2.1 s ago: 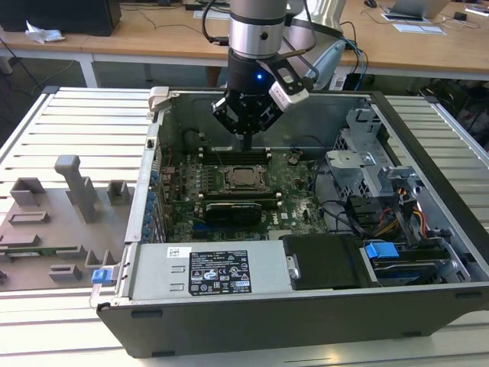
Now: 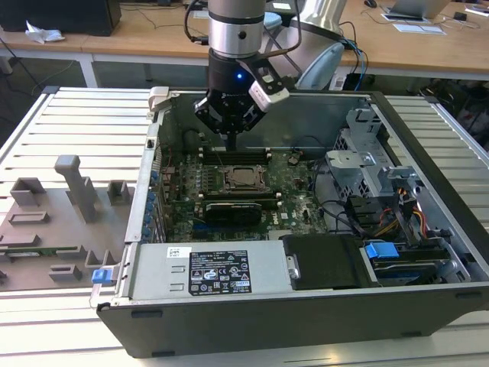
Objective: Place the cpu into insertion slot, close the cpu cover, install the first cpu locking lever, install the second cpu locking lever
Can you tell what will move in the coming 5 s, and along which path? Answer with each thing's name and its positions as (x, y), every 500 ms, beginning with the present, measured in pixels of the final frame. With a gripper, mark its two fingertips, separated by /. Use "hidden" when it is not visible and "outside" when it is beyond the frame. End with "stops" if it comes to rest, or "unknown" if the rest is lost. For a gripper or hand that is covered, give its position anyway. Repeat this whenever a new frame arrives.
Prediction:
gripper: (230, 150)/(230, 150) (225, 150)/(225, 150) (222, 150)/(222, 150) (219, 150)/(218, 150) (216, 150)/(216, 150) (213, 150)/(213, 150) (211, 151)/(211, 151) (210, 152)/(210, 152) (210, 151)/(210, 151) (209, 149)/(208, 149) (207, 147)/(206, 147)

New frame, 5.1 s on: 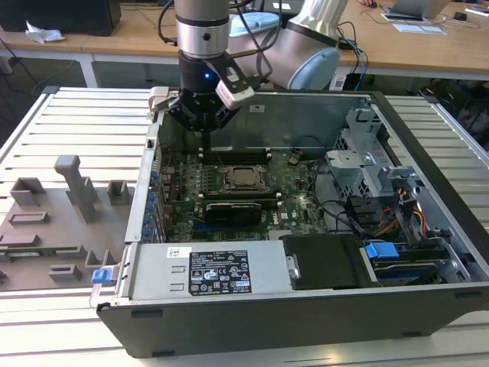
metal CPU locking lever: (219, 158) (219, 158) (219, 158) (219, 157) (222, 157) (224, 156) (230, 157) (240, 160) stops
gripper: (206, 147)/(206, 147) (206, 146)/(206, 146) (206, 145)/(206, 145) (209, 145)/(209, 145) (215, 145)/(215, 145) (221, 145)/(220, 145) (230, 145)/(230, 145) (236, 145)/(236, 145) stops

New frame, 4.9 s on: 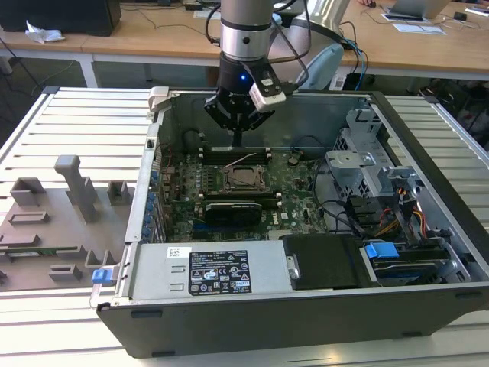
gripper: (237, 146)/(237, 146) (237, 146)/(237, 146) (233, 148)/(233, 148) (228, 150)/(227, 150) (227, 154)/(227, 154) (227, 158)/(227, 158) (228, 158)/(227, 158) (232, 160)/(232, 160) (236, 160)/(236, 160) (241, 161)/(241, 161) (247, 163)/(246, 163)

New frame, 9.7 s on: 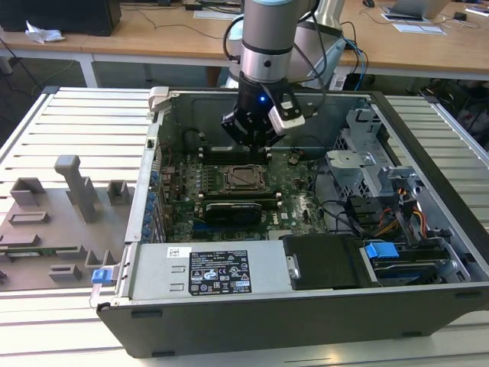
gripper: (252, 160)/(252, 160) (253, 157)/(252, 157) (253, 153)/(253, 153) (253, 150)/(253, 149) (254, 145)/(254, 145) (254, 141)/(254, 141) (255, 136)/(255, 136) (255, 133)/(255, 133) (256, 130)/(256, 130) (256, 126)/(256, 126) (257, 121)/(257, 121)

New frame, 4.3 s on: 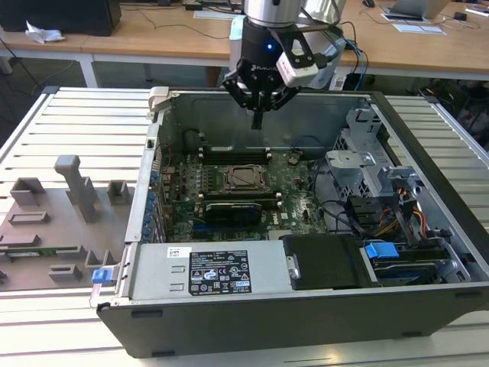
gripper: (256, 128)/(256, 128) (257, 123)/(257, 123) (258, 118)/(257, 118) (258, 115)/(258, 115) (258, 113)/(258, 113) (259, 111)/(258, 111) (259, 108)/(259, 108) stops

